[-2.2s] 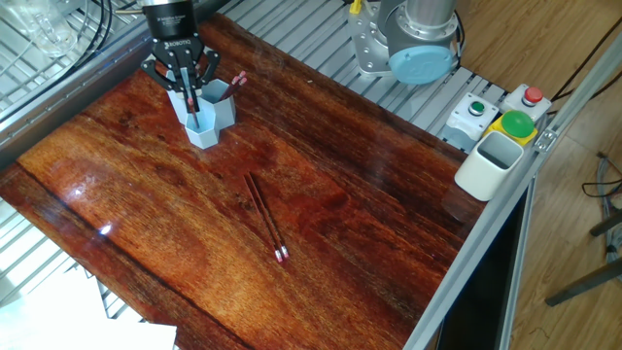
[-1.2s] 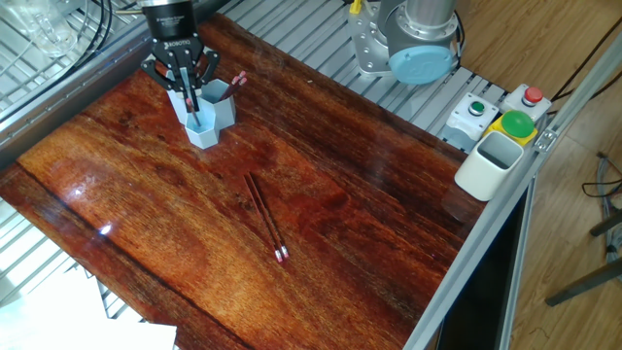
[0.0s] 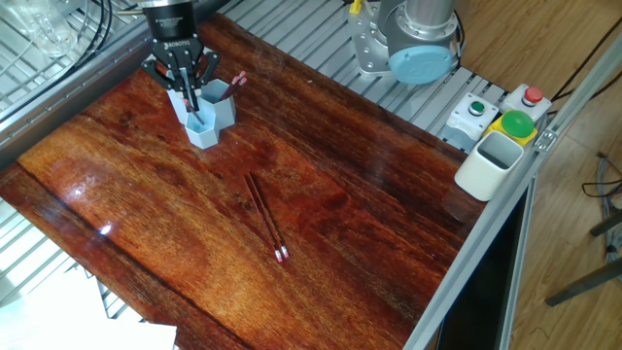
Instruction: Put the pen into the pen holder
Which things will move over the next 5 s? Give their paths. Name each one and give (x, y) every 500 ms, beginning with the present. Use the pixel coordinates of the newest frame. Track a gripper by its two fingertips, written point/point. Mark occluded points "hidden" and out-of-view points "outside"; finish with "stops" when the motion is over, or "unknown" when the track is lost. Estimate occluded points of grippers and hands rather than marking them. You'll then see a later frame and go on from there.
red pencil with eraser: (194, 112) (192, 127) (190, 142) (183, 156) (152, 162) (124, 166) (115, 165) stops
gripper: (198, 110)/(194, 111) (200, 109)/(193, 110) (201, 108)/(191, 110) (201, 108)/(189, 110) (200, 108)/(188, 110) (195, 104)/(183, 105) (175, 107)/(175, 107) (157, 107)/(157, 107) (145, 93)/(144, 93) (143, 86)/(142, 86) (140, 99)/(140, 99)

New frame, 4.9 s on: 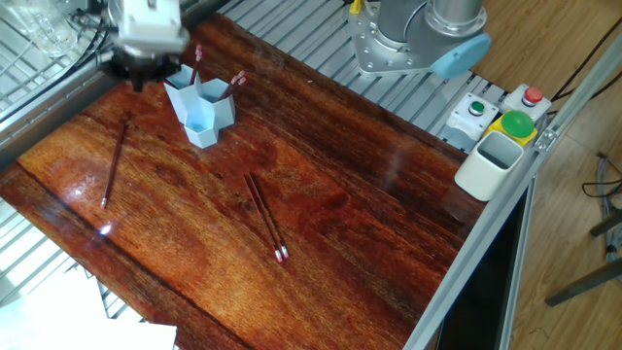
gripper: (141, 90)/(140, 90) (144, 118)/(143, 118) (158, 110)/(158, 110) (173, 112)/(173, 112) (138, 125)/(138, 125) (143, 110)/(143, 110) (143, 106)/(142, 106) (118, 119)/(118, 119) (118, 113)/(118, 113) (120, 103)/(113, 101) (118, 122)/(106, 121)

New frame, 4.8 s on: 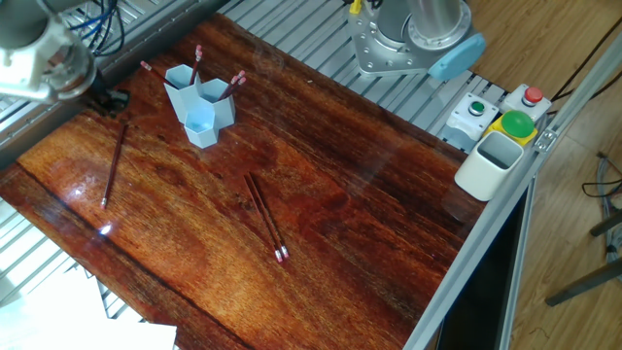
gripper: (118, 116)/(107, 114) (118, 130)/(109, 129) (111, 115)/(110, 115) (112, 109)/(106, 108) (125, 117)/(108, 113) (131, 133)/(115, 130) (123, 127)/(122, 127) (119, 123)/(118, 123) (114, 130)/(112, 129) (112, 152)/(104, 151) (117, 171)/(104, 169)

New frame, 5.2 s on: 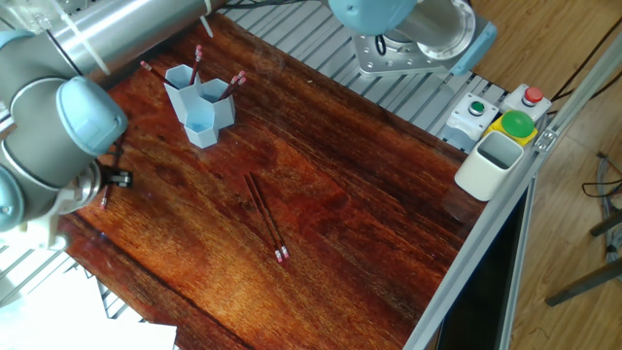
red pencil with eraser: (114, 164) (113, 164) (110, 164) (108, 163) (102, 138) (109, 113) (109, 131) (111, 133) (118, 93) (114, 83) (113, 59)
gripper: (118, 173)/(104, 172) (118, 175)/(102, 174) (111, 176)/(109, 176) (107, 173)/(107, 173) (102, 146)/(101, 146) (106, 119)/(106, 119) (108, 133)/(107, 133) (111, 137)/(110, 137) (122, 96)/(121, 96) (120, 78)/(119, 78) (111, 79)/(110, 79)

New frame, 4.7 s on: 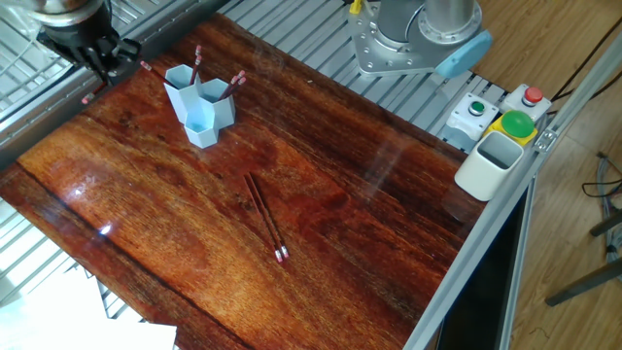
red pencil with eraser: (111, 82) (114, 44) (117, 13) (119, 11) (122, 18) (120, 25) (109, 22) (109, 22) (128, 30) (137, 40) (142, 53)
gripper: (113, 79)/(112, 79) (113, 55)/(112, 54) (117, 8)/(117, 8) (119, 6)/(118, 6) (121, 12)/(120, 12) (118, 17)/(118, 18) (108, 16)/(108, 16) (107, 16)/(106, 16) (127, 24)/(127, 24) (138, 36)/(137, 36) (143, 50)/(142, 50)

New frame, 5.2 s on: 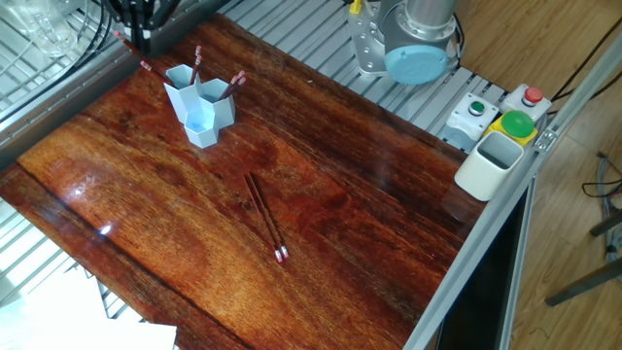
red pencil with eraser: (145, 58) (151, 65) (154, 68) (157, 71) (180, 89) stops
gripper: (145, 53)/(144, 53) (149, 60)/(149, 60) (153, 64)/(152, 64) (161, 67)/(158, 66) (175, 65)/(159, 62) (176, 55)/(165, 52) (171, 30)/(170, 30) (172, 10)/(171, 10) (166, 1)/(166, 1) (178, 9)/(177, 9) (206, 37)/(205, 37)

